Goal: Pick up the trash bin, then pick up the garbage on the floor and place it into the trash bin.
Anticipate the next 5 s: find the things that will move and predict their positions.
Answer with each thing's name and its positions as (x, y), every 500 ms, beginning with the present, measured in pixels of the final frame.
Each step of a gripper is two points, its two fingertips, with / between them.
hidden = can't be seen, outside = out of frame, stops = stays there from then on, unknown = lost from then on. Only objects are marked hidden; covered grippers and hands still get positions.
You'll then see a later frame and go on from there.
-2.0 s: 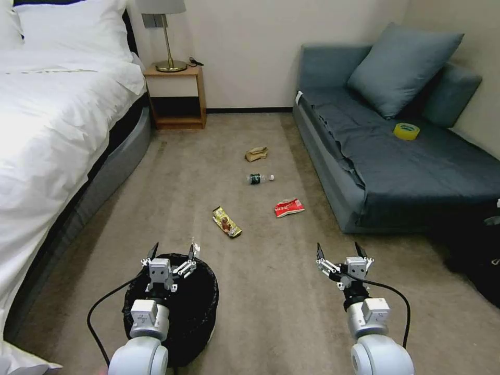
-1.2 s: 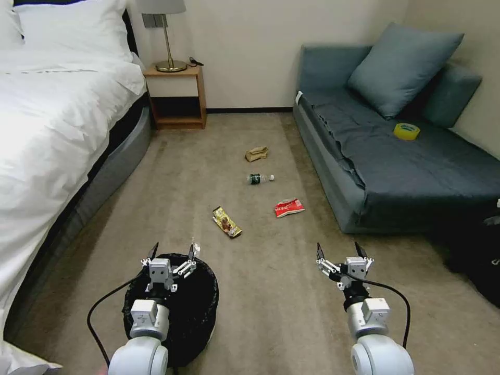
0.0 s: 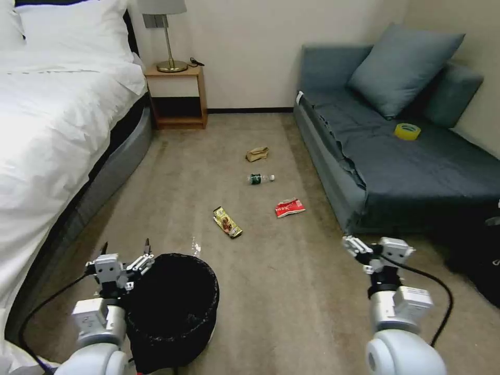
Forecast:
trash bin with black liner: (171, 311) (171, 311) (171, 311) (171, 311) (171, 313) (168, 314) (155, 302) (142, 289) (138, 286) (138, 285) (135, 283)
red snack wrapper: (289, 208) (289, 208) (289, 208) (289, 208) (289, 208) (289, 208) (289, 208) (289, 208) (290, 215) (292, 223) (295, 244)
gold snack wrapper: (227, 223) (227, 223) (227, 223) (227, 223) (227, 223) (227, 223) (227, 223) (227, 223) (226, 230) (225, 240) (223, 264)
small plastic bottle with green label: (260, 179) (260, 179) (260, 179) (260, 179) (260, 179) (260, 179) (260, 179) (260, 179) (260, 184) (260, 190) (261, 206)
robot's left gripper: (106, 248)/(149, 243) (102, 258)/(143, 250) (100, 283)/(142, 274) (109, 307)/(147, 297) (119, 314)/(152, 304) (134, 312)/(147, 308) (134, 301)/(135, 301) (95, 276)/(96, 276) (97, 280)/(98, 279) (95, 277)/(96, 277) (90, 276)/(92, 275)
robot's right gripper: (395, 230)/(351, 223) (404, 235)/(359, 226) (407, 235)/(361, 226) (408, 236)/(362, 227) (409, 236)/(362, 227) (410, 236)/(364, 226) (415, 235)/(368, 224) (417, 228)/(371, 217) (402, 223)/(357, 215) (400, 224)/(355, 217) (398, 224)/(353, 217)

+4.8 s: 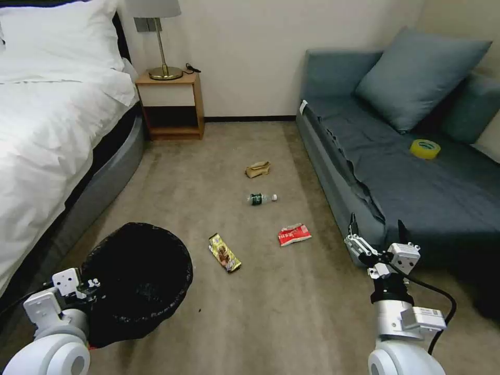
trash bin with black liner: (135, 284) (134, 283) (134, 281) (133, 281) (133, 284) (133, 290) stops
red snack wrapper: (294, 234) (298, 259) (302, 282) (302, 282) (302, 282) (302, 282) (302, 282) (301, 280) (300, 278) (300, 277) (291, 263)
gold snack wrapper: (224, 253) (221, 280) (219, 308) stops
small plastic bottle with green label: (261, 199) (262, 216) (262, 232) stops
robot's left gripper: (92, 276)/(93, 276) (91, 276)/(92, 276) (90, 276)/(91, 275) (92, 273)/(93, 272) (93, 278)/(94, 277) (93, 285)/(94, 284) (91, 290)/(92, 289) stops
robot's right gripper: (398, 224)/(353, 217) (399, 224)/(353, 218) (395, 219)/(349, 215) (359, 217)/(320, 218) (324, 235)/(298, 251) (300, 233)/(292, 260) (304, 257)/(310, 283) (294, 254)/(297, 279) (295, 259)/(297, 272) (302, 267)/(303, 276) (306, 267)/(306, 267)

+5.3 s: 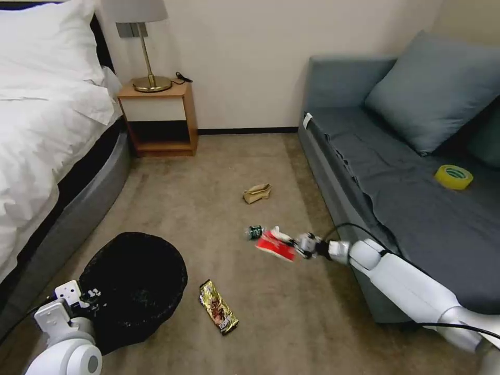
red snack wrapper: (277, 245) (209, 252) (142, 260) (149, 282) (146, 294) (143, 295) (141, 296) (139, 298) (137, 300) stops
robot's left gripper: (91, 288)/(92, 288) (95, 287)/(96, 287) (98, 283)/(99, 283) (97, 282)/(98, 282) (94, 284)/(95, 283) (90, 285)/(91, 285) (89, 286)/(90, 285) (86, 288)/(87, 288) (82, 293)/(83, 292) stops
robot's right gripper: (286, 242)/(286, 242) (204, 222)/(204, 222) (142, 256)/(142, 256) (155, 254)/(150, 263) (192, 199)/(173, 221) (253, 244)/(231, 263) (247, 284)/(228, 306) (240, 301)/(222, 325) (240, 306)/(222, 330) (239, 308)/(223, 331) (235, 312)/(227, 323)

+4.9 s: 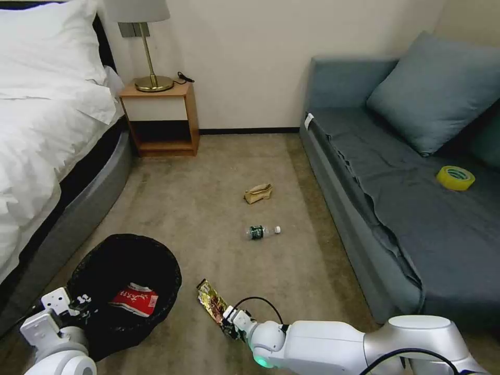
trash bin with black liner: (123, 295) (124, 295) (124, 292) (124, 291) (128, 291) (130, 290) (132, 288) (133, 287) (132, 285) stops
red snack wrapper: (135, 300) (136, 299) (135, 297) (136, 296) (141, 297) (143, 295) (145, 293) (146, 291) (146, 289) (145, 287) (144, 285)
gold snack wrapper: (216, 306) (216, 307) (221, 279) (209, 245) (149, 250) (137, 262) (138, 276) (138, 283) (137, 281) stops
small plastic bottle with green label: (262, 232) (262, 232) (262, 232) (262, 232) (262, 232) (262, 232) (262, 232) (262, 233) (262, 234) (262, 235) (262, 247)
robot's left gripper: (80, 293)/(81, 293) (81, 293)/(82, 292) (80, 290)/(81, 289) (83, 289)/(84, 288) (88, 289)/(89, 289) (89, 287)/(90, 287) (89, 286)/(90, 286) (88, 283)/(89, 283) stops
robot's right gripper: (235, 311)/(226, 325) (231, 315)/(231, 316) (241, 290)/(241, 290) (237, 225)/(237, 226) (172, 261)/(172, 261) (153, 277)/(149, 281) (190, 226)/(171, 241) (314, 156)/(276, 170) (373, 201)/(326, 201) (357, 216)/(312, 216) (353, 214)/(309, 214)

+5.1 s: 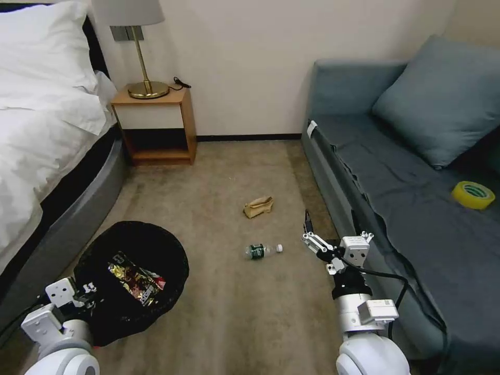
trash bin with black liner: (130, 282) (128, 281) (126, 284) (125, 288) (126, 292) (126, 294) (124, 295) (123, 296) (122, 297) (124, 295) (132, 295)
red snack wrapper: (144, 285) (141, 284) (140, 286) (138, 291) (137, 295) (137, 297) (135, 299) (133, 300) (133, 301) (135, 299) (141, 299)
gold snack wrapper: (134, 279) (131, 278) (130, 280) (129, 285) (128, 289) (127, 291) (125, 292) (123, 293) (123, 293) (125, 292) (132, 292)
small plastic bottle with green label: (262, 251) (263, 270) (264, 288) (265, 297) (265, 297) (265, 297) (264, 297) (264, 297) (265, 298) (267, 280) (218, 241)
robot's left gripper: (87, 279)/(88, 279) (83, 279)/(84, 278) (81, 280)/(82, 280) (83, 286)/(84, 285) (82, 290)/(83, 290) (84, 292)/(85, 291) (80, 294)/(81, 294) (77, 295)/(78, 295) (79, 295)/(80, 295) (80, 294)/(81, 293) (87, 293)/(88, 292)
robot's right gripper: (352, 214)/(308, 214) (347, 214)/(304, 216) (334, 209)/(293, 215) (280, 207)/(254, 228) (271, 251)/(261, 277) (276, 271)/(272, 298) (279, 277)/(275, 303) (269, 282)/(266, 307) (268, 289)/(266, 305) (271, 283)/(269, 290) (237, 225)/(233, 231)

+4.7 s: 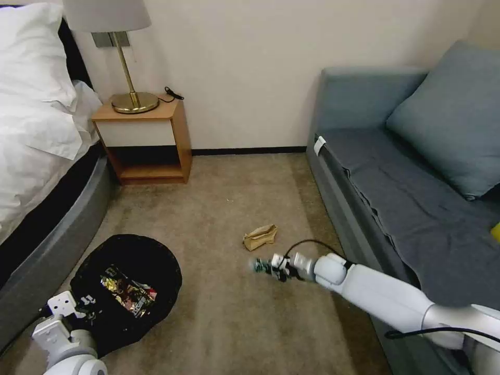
trash bin with black liner: (125, 295) (136, 295) (135, 291) (134, 289) (134, 288) (132, 288) (130, 287) stops
red snack wrapper: (136, 298) (145, 300) (144, 297) (143, 294) (142, 293) (140, 290) (139, 287) (137, 286) (137, 287) stops
small plastic bottle with green label: (269, 267) (184, 223) (156, 247) (138, 272) (153, 293) (152, 294) stops
robot's left gripper: (82, 293)/(83, 292) (93, 293)/(94, 292) (94, 287)/(94, 287) (92, 287)/(93, 286) (92, 287)/(93, 286) (87, 286)/(88, 285) (86, 284)/(87, 283) (85, 284)/(86, 284) stops
robot's right gripper: (268, 263)/(266, 269) (198, 218)/(193, 226) (131, 272)/(124, 282) (147, 257)/(129, 284) (157, 207)/(128, 239) (292, 142)/(255, 155) (356, 204)/(311, 207) (341, 215)/(299, 218) (337, 211)/(296, 215) (329, 209)/(289, 214) (311, 195)/(275, 207)

